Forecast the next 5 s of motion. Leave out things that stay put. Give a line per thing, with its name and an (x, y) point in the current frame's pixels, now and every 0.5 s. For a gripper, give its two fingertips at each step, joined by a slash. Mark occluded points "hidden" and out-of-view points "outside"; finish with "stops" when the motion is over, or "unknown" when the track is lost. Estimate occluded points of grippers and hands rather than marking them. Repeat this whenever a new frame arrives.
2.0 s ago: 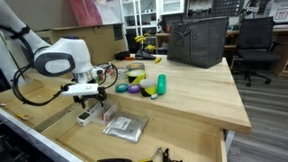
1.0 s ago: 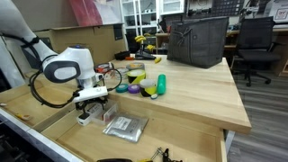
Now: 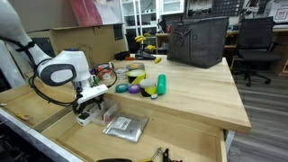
red tape roll: (107, 117) (107, 117) (106, 118) (99, 125) (93, 131) stops
clear plastic bin: (105, 113) (105, 113) (103, 114) (97, 119) (94, 124) stops
gripper: (100, 109)/(85, 117) (99, 112)/(86, 123) (92, 120)/(77, 133) (87, 123)/(71, 136) (86, 122)/(69, 134) (96, 107)/(79, 118) (93, 109)/(76, 118) (94, 110)/(76, 117) (93, 112)/(75, 119) (94, 116)/(76, 123) (95, 118)/(77, 125)

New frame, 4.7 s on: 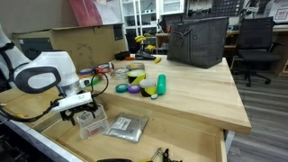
gripper: (94, 117)/(76, 124) (97, 119)/(79, 125) (99, 120)/(81, 126) (97, 124)/(86, 128) (98, 123)/(86, 128) (95, 125)/(91, 126) (95, 124)/(93, 124) (100, 121)/(89, 126) (103, 119)/(85, 128) (102, 121)/(87, 129) (98, 124)/(93, 127)

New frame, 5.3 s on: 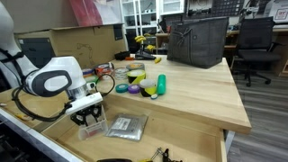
red tape roll: (91, 132) (88, 126) (89, 123) (91, 116) (95, 101) (99, 87) (103, 76) (106, 69) (111, 68) (117, 73) (120, 77)
gripper: (98, 124)/(90, 128) (96, 127)/(87, 132) (94, 129)/(89, 132) (97, 121)/(93, 123) (97, 106)/(93, 108) (104, 89)/(100, 91) (109, 79)/(106, 81) (112, 70)/(108, 72) (114, 70)/(111, 71) (120, 72)/(117, 74) (126, 69)/(117, 75)

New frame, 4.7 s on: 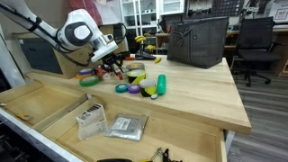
red tape roll: (120, 76) (120, 77) (120, 79) (120, 80) stops
gripper: (123, 72)/(118, 75) (127, 68)/(116, 76) (127, 68)/(115, 76) (121, 74)/(108, 80) (121, 79)/(106, 84) (120, 81)/(104, 86) (120, 83)/(104, 87) (120, 85)/(105, 89) (121, 80)/(106, 84) stops

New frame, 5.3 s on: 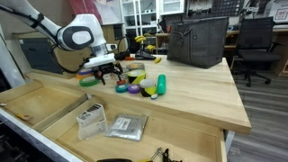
gripper: (120, 80)/(106, 84) (121, 80)/(108, 84) (118, 76)/(105, 79) (119, 73)/(104, 79) (108, 67)/(90, 75) (86, 72)/(66, 81) (66, 82)/(45, 91) (62, 91)/(39, 101) (62, 110)/(38, 117) (75, 117)/(53, 123) (85, 123)/(64, 128)

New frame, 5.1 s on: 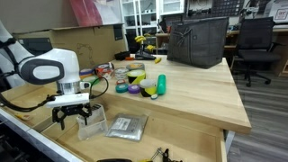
clear plastic bin: (93, 125) (93, 125) (93, 125) (93, 125) (94, 124) (94, 122) (95, 118) (98, 116) stops
gripper: (86, 124)/(65, 129) (91, 124)/(69, 129) (90, 123)/(68, 129) (89, 129)/(66, 134) (94, 129)/(74, 133) (102, 120)/(85, 123) (106, 111)/(91, 115) (107, 106)/(92, 111) (103, 105)/(87, 113) (95, 106)/(79, 118) (86, 116)/(70, 128)

